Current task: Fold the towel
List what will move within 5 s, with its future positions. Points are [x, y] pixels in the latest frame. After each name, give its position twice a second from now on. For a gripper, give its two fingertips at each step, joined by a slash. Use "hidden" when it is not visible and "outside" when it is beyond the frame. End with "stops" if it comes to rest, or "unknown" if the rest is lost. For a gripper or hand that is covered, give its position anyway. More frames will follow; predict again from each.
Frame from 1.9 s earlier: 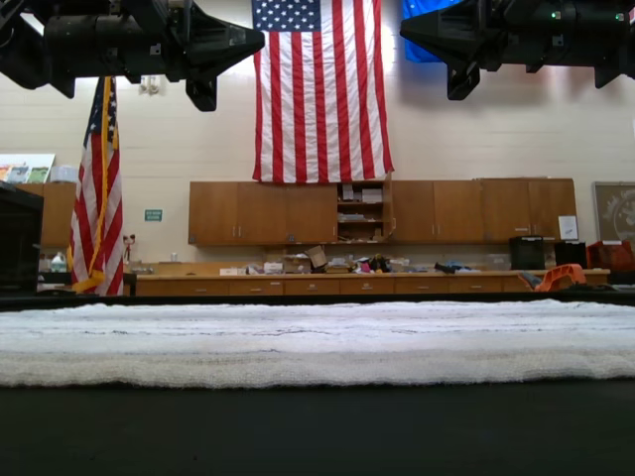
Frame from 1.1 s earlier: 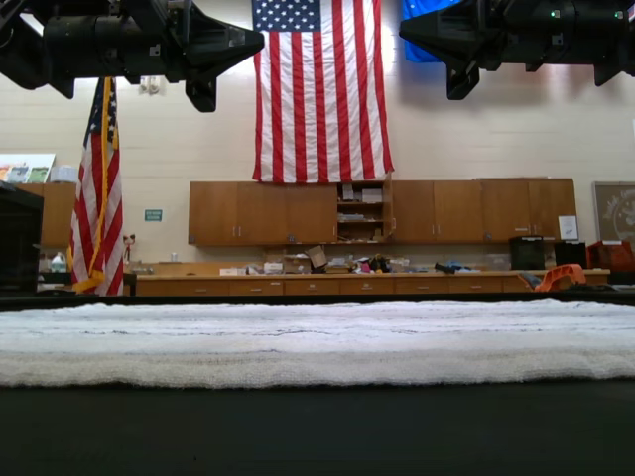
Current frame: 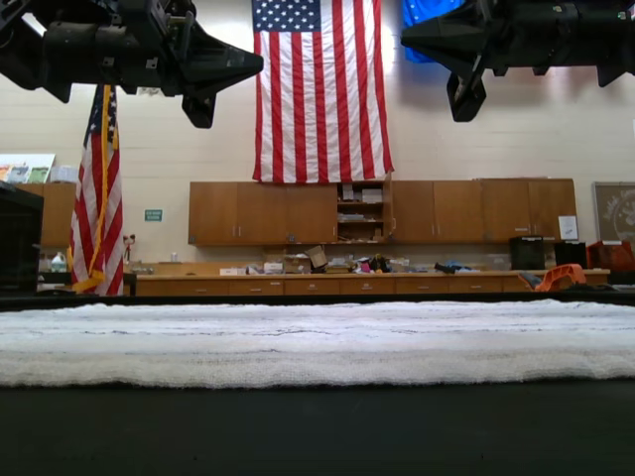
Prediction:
left gripper: [263, 66]/[263, 60] [263, 67]/[263, 61] [264, 71]/[264, 65] [256, 124]/[257, 119] [250, 144]/[251, 140] [240, 163]/[243, 158] [229, 181]/[233, 176] [218, 199]/[222, 194] [167, 228]/[174, 224] [105, 259]/[116, 256] [57, 284]/[70, 282]
right gripper: [401, 35]/[402, 43] [411, 59]/[412, 66] [446, 112]/[449, 120] [535, 162]/[540, 170] [569, 232]/[579, 238] [556, 262]/[570, 269] [510, 265]/[529, 274] [464, 267]/[488, 280] [499, 273]/[526, 282] [555, 279]/[583, 284] [602, 288]/[630, 289]

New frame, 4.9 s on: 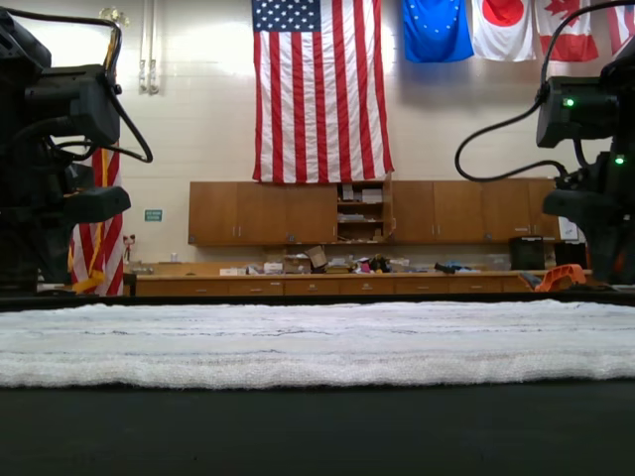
white striped towel: [319, 341] [319, 341] [319, 341] [326, 339] [333, 337] [339, 334] stops
left gripper: [56, 285]/[69, 283] [62, 284]/[73, 281] [63, 284]/[74, 281] [54, 293]/[64, 290] [45, 301]/[54, 299] [36, 310]/[44, 308] [42, 311]/[49, 309] [48, 311]/[54, 310] [48, 311]/[59, 311] [38, 310]/[64, 312] [29, 308]/[68, 313]
right gripper: [599, 284]/[629, 286] [612, 304]/[633, 303] [619, 310]/[629, 308] [596, 287]/[605, 285] [572, 264]/[581, 261] [549, 241]/[557, 237] stops

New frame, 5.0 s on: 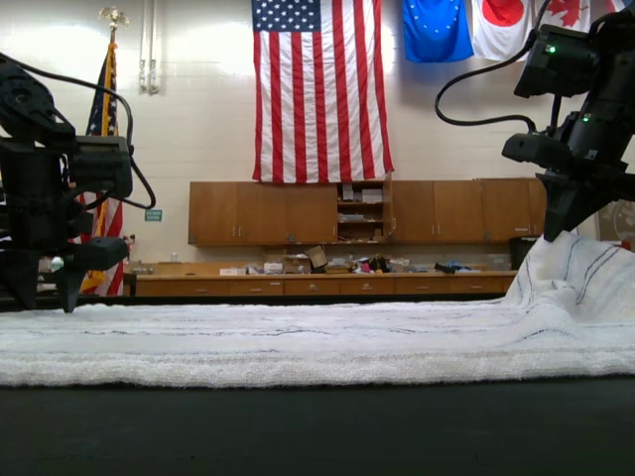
white striped towel: [339, 334] [339, 334] [337, 332] [336, 326] [340, 312] [336, 300] [329, 301] [329, 303] [336, 305] [342, 305] [343, 302]
left gripper: [29, 308]/[68, 313] [58, 309]/[65, 312] [80, 298]/[85, 299] [141, 260]/[147, 260] [220, 224]/[226, 224] [292, 199]/[299, 198] [345, 175]/[352, 169] [360, 167]/[367, 163] [363, 158]/[370, 154] [364, 148]/[372, 144] [361, 140]/[371, 136]
right gripper: [548, 241]/[556, 238] [547, 241]/[555, 238] [547, 241]/[555, 238] [517, 221]/[525, 217] [459, 198]/[466, 197] [401, 180]/[410, 183] [358, 169]/[368, 172] [351, 166]/[372, 171] [352, 170]/[377, 177] [357, 172]/[379, 178] [365, 171]/[380, 171]

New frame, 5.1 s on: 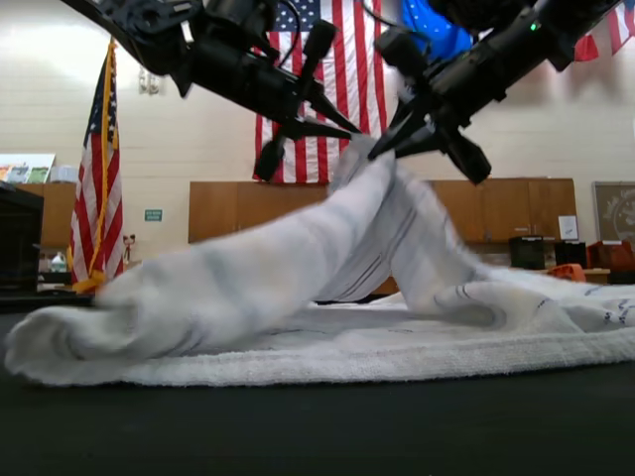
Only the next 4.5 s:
white striped towel: [345, 298] [404, 290] [438, 269] [441, 247] [410, 224] [352, 220] [340, 254] [357, 279] [363, 284] [363, 289]
left gripper: [353, 136]/[362, 134] [321, 127]/[327, 123] [291, 162]/[297, 157] [284, 169]/[290, 164] stops
right gripper: [368, 158]/[381, 158] [409, 121]/[421, 121] [419, 86]/[431, 86] [410, 67]/[421, 67] [376, 38]/[387, 38] [330, 31]/[341, 31] [344, 112]/[354, 110] [384, 191]/[393, 189] [392, 200]/[406, 202] [394, 200]/[416, 205]

